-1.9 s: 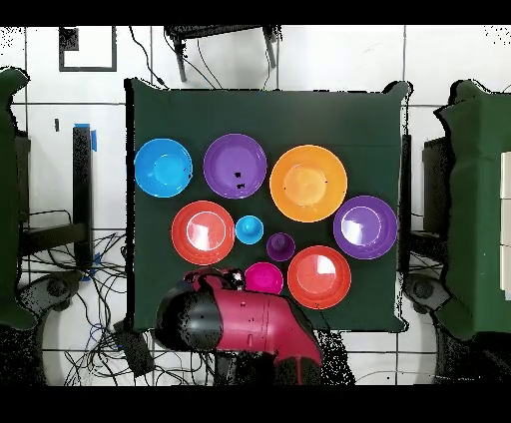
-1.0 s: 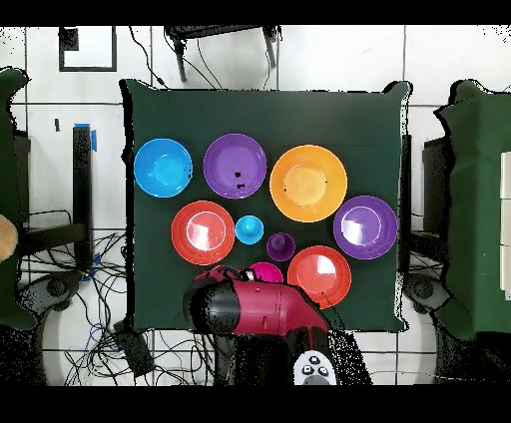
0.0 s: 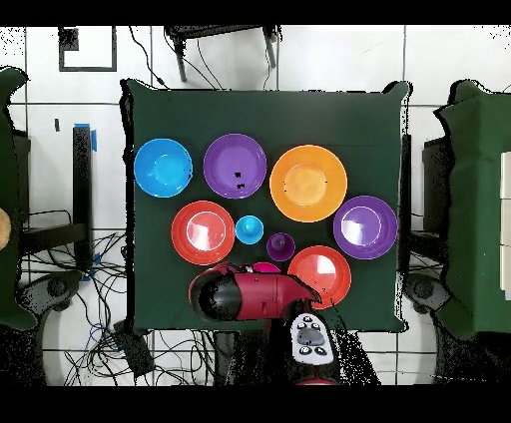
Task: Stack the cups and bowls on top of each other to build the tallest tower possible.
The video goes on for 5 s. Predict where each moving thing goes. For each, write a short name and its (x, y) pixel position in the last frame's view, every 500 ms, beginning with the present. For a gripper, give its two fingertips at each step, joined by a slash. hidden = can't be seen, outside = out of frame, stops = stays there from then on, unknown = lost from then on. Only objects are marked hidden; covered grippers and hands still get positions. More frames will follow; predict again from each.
small purple cup: (280, 247) (280, 247) (280, 247) (280, 244) (279, 231) (275, 222) stops
gripper: (231, 272)/(246, 269) (240, 268)/(255, 266) (258, 266)/(272, 264) (265, 262)/(279, 260) (266, 250)/(281, 248) (268, 238)/(283, 235) (268, 236)/(285, 234) (261, 233)/(278, 231) (244, 233)/(261, 230) (244, 225)/(260, 221) (244, 218)/(261, 215)

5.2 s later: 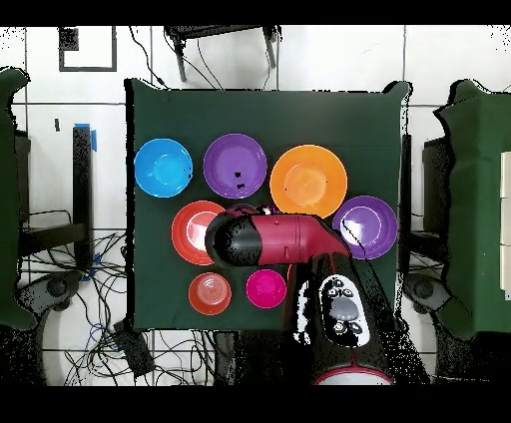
gripper: (245, 214)/(261, 211) (252, 211)/(268, 209) (259, 209)/(276, 207) (257, 209)/(273, 207) (254, 212)/(270, 210) (254, 213)/(270, 211) (252, 214)/(267, 211) (255, 210)/(263, 208) stops

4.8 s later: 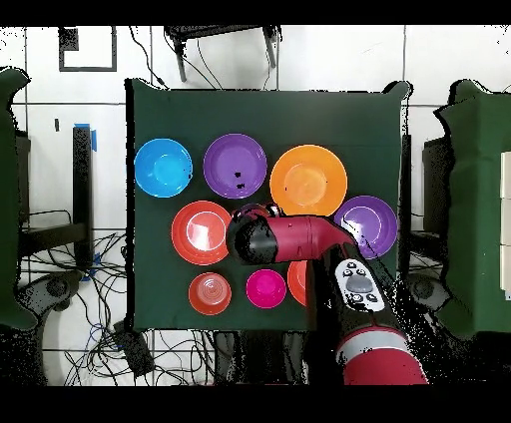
small blue cup: hidden hidden hidden hidden (248, 228) (246, 228) (242, 228) (241, 230) (244, 236) (249, 243) hidden
gripper: (259, 208)/(259, 208) (254, 209)/(263, 207) (251, 210)/(267, 207) (253, 215)/(268, 211) (256, 227)/(270, 223) (253, 231)/(266, 226) (251, 229)/(258, 226) (254, 227)/(254, 227) (254, 228)/(254, 228) (267, 241)/(267, 241) (257, 236)/(257, 236)

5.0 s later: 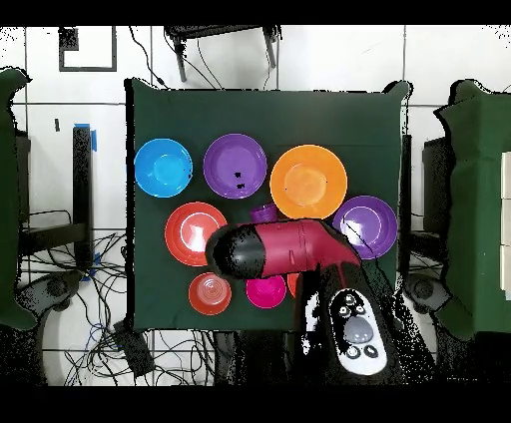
small blue cup: hidden hidden (207, 143) (198, 117) (198, 101) (208, 93) (222, 91) (226, 84) (222, 77) (234, 75) (248, 76)
gripper: (259, 238)/(259, 238) (238, 199)/(238, 199) (225, 147)/(225, 147) (214, 113)/(214, 113) (213, 95)/(213, 95) (221, 88)/(221, 88) (237, 87)/(237, 87) (242, 80)/(242, 80) (230, 69)/(230, 69) (242, 68)/(242, 68) (257, 67)/(257, 67)

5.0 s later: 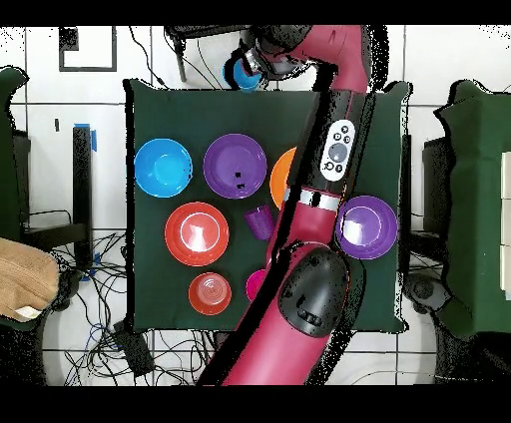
small blue cup: (248, 76) (252, 89) (258, 108) (271, 109) (273, 108) (266, 109) (258, 114) stops
gripper: (259, 68)/(259, 68) (263, 82)/(263, 82) (270, 100)/(270, 100) (282, 100)/(282, 100) (285, 100)/(285, 100) (277, 100)/(277, 100) (265, 107)/(265, 107) (265, 106)/(265, 106) (265, 105)/(265, 105) (264, 105)/(267, 104) (260, 108)/(272, 100)

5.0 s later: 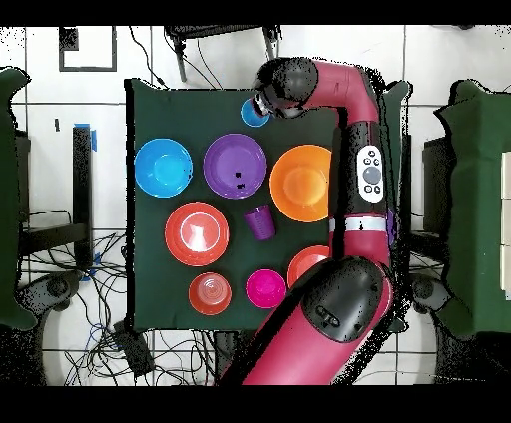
gripper: (260, 108)/(272, 100) (265, 110)/(277, 103) (263, 104)/(276, 96) (260, 100)/(273, 90) (253, 104)/(267, 93) (256, 134)/(270, 121) (264, 177)/(277, 164) (263, 222)/(274, 210) (297, 260)/(309, 250) (318, 287)/(331, 277) (306, 304)/(318, 295)

